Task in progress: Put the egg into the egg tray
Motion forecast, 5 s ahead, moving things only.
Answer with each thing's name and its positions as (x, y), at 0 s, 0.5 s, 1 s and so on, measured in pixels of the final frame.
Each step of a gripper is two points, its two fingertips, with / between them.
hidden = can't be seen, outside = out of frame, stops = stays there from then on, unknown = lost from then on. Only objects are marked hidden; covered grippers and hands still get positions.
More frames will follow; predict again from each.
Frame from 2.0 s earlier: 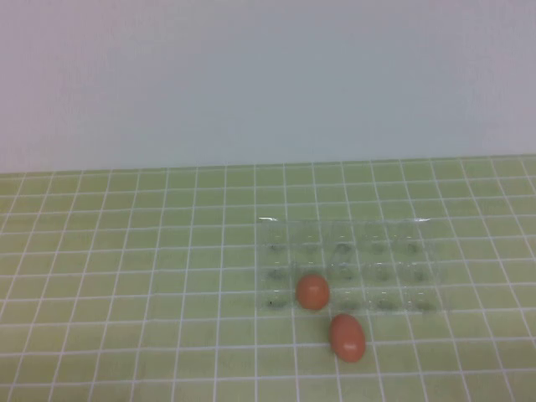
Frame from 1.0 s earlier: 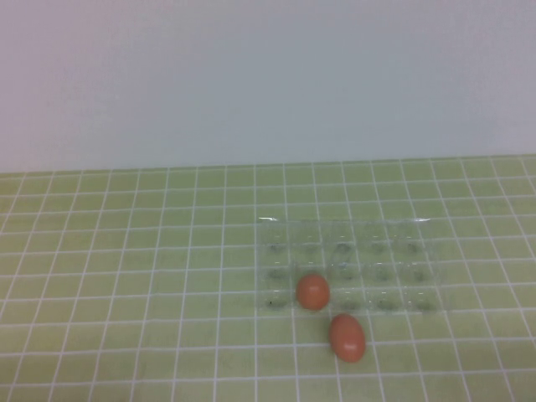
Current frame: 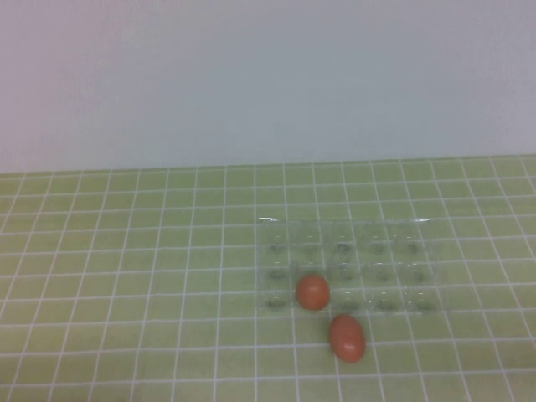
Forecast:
brown egg: (347, 338) (347, 338) (347, 338) (347, 338) (347, 338) (347, 338) (346, 338) (345, 339) (343, 340) (328, 301) (313, 262)
robot's right gripper: outside outside (507, 310)/(507, 310) (362, 316)/(379, 309) (337, 337)/(377, 325) (335, 347)/(379, 333) (316, 327)/(360, 312) (320, 346)/(362, 327) (313, 347)/(355, 326) (322, 348)/(351, 334) (298, 309)/(324, 294)

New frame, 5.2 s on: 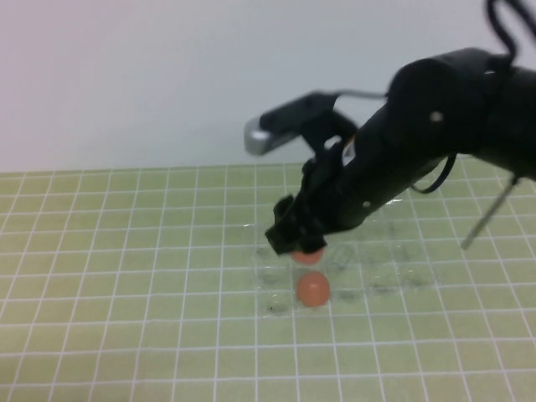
brown egg: (307, 246) (322, 246) (337, 246) (344, 248) (339, 253) (334, 258) (334, 264) (337, 271) (337, 276) (336, 279) (334, 282)
brown egg: (312, 289) (311, 288) (310, 288) (308, 287) (304, 286) (301, 285) (299, 285) (298, 285) (298, 287) stops
clear plastic egg tray: (339, 259) (338, 258) (337, 258) (336, 257) (333, 257) (331, 256) (329, 256) (328, 256) (325, 256) (323, 258) (321, 259)
robot's right gripper: (283, 240)/(309, 223) (324, 233)/(354, 228) (335, 243)/(365, 241) (321, 250)/(350, 246) (311, 249)/(341, 242) (318, 253)/(347, 251) (315, 266)/(344, 262) (318, 266)/(348, 263) (318, 272)/(348, 268) (314, 276)/(350, 272) (312, 213)/(352, 205)

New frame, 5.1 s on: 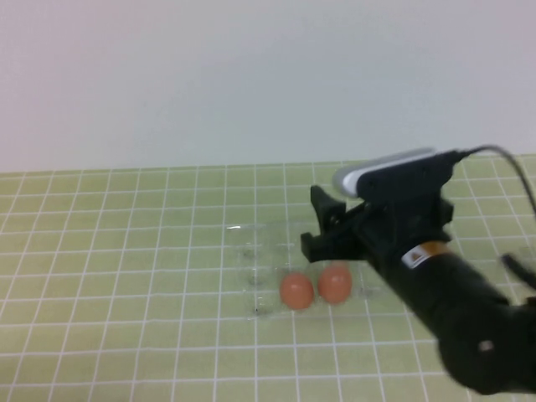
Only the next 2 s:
robot's right gripper: (315, 192)/(356, 181) (345, 171)/(348, 169) (338, 172)/(338, 172) (450, 186)/(450, 186) outside

